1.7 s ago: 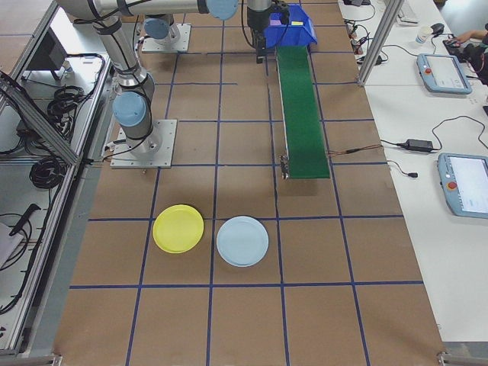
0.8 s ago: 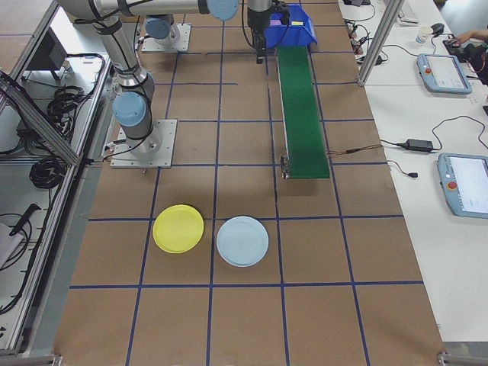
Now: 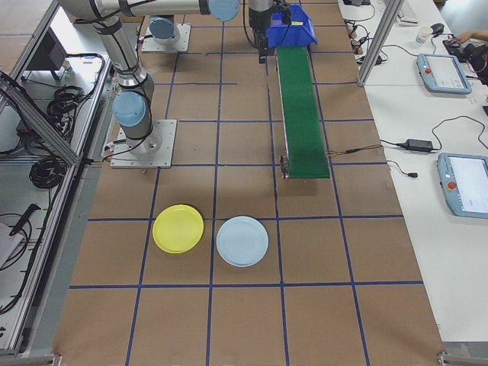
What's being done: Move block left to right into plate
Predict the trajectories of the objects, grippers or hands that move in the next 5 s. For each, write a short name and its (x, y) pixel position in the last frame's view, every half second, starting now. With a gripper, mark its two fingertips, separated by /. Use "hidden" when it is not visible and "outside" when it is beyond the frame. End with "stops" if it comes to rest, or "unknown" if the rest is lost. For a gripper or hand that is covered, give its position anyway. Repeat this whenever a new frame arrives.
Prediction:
purple block: (275, 24) (275, 24) (275, 24) (275, 24) (282, 27) (288, 30) (292, 38) (291, 51) (291, 56) (292, 60) (292, 64)
robot's left gripper: (285, 1)/(283, 10) (280, 15)/(277, 24) (274, 26)/(273, 32) (279, 25)/(279, 27) (289, 1)/(289, 4) (288, 15)/(288, 17) (289, 36)/(291, 45) (293, 30)/(295, 39) (303, 4)/(303, 15) (303, 2)/(302, 13) (298, 16)/(297, 26)

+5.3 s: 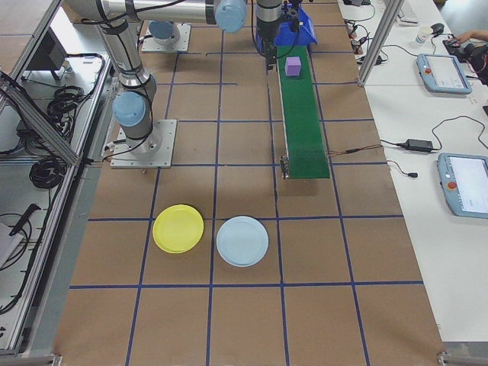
purple block: (293, 66) hidden hidden hidden (296, 88) (296, 93) (297, 99) (298, 104) (299, 110) (300, 115) (301, 121)
yellow block: (297, 26) hidden hidden hidden (301, 23) (297, 43) (296, 52) (297, 56) (298, 60) (299, 64) (299, 69)
robot's left gripper: (296, 21)/(295, 30) (296, 28)/(295, 32) (303, 12)/(302, 17) outside/(301, 0) (299, 22)/(299, 30) (297, 32)/(297, 41) (296, 9)/(296, 20) outside outside stops
robot's right gripper: (271, 56)/(275, 73) (282, 85)/(285, 102) (291, 101)/(293, 120) (307, 109)/(309, 128) (308, 113)/(310, 133) (305, 115)/(307, 134) (305, 116)/(307, 135) (310, 117)/(312, 136) (313, 110)/(314, 131) stops

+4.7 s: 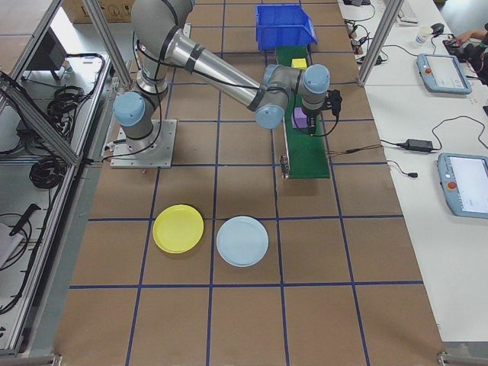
purple block: (300, 117) (301, 123) (302, 129) (296, 152) (289, 180) (275, 206) (244, 230) (243, 233) stops
yellow block: (299, 66) (300, 71) (300, 76) (301, 81) (302, 87) (303, 92) (303, 97) (304, 103) (306, 108) (307, 112) (307, 120)
robot's right gripper: (311, 110)/(311, 131) (310, 111)/(311, 131) (308, 122)/(308, 132) (308, 130)/(309, 136) (305, 160)/(307, 166) (275, 207)/(277, 216) (245, 216)/(249, 241) (247, 214)/(250, 240) (274, 164)/(280, 186) (296, 120)/(298, 141) (308, 110)/(309, 130)

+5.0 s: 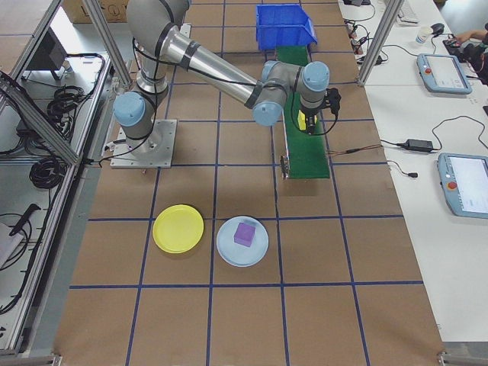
yellow block: (307, 120) (308, 126) (309, 133) (294, 148) (264, 171) (237, 190) (218, 201) (200, 211) (185, 220) stops
robot's right gripper: (308, 110)/(309, 131) (308, 110)/(310, 130) (310, 130)/(310, 136) (308, 145)/(310, 151) (269, 166)/(271, 173) (225, 199)/(226, 207) (196, 212)/(194, 225) (188, 207)/(184, 231) (196, 197)/(193, 222) (236, 150)/(239, 172) (253, 87)/(256, 105)

